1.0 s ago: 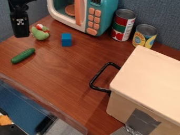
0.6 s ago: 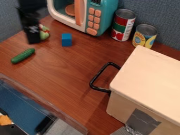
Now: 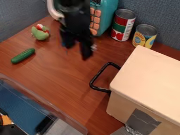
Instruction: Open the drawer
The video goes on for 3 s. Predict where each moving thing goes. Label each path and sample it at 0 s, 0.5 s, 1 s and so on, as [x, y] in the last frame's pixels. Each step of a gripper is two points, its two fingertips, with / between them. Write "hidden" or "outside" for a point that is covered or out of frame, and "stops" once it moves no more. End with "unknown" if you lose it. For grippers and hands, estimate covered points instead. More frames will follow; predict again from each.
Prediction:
red-fronted wooden drawer with black handle: [146, 98] [146, 98] [146, 98] [144, 97] [130, 88] [110, 77] [104, 74]
black robot gripper: [68, 48]/[86, 59] [85, 67]/[104, 76] [85, 77]/[103, 86] [89, 82]/[96, 85] [77, 71]/[83, 74] [62, 58]/[67, 61] [56, 57]/[61, 59]

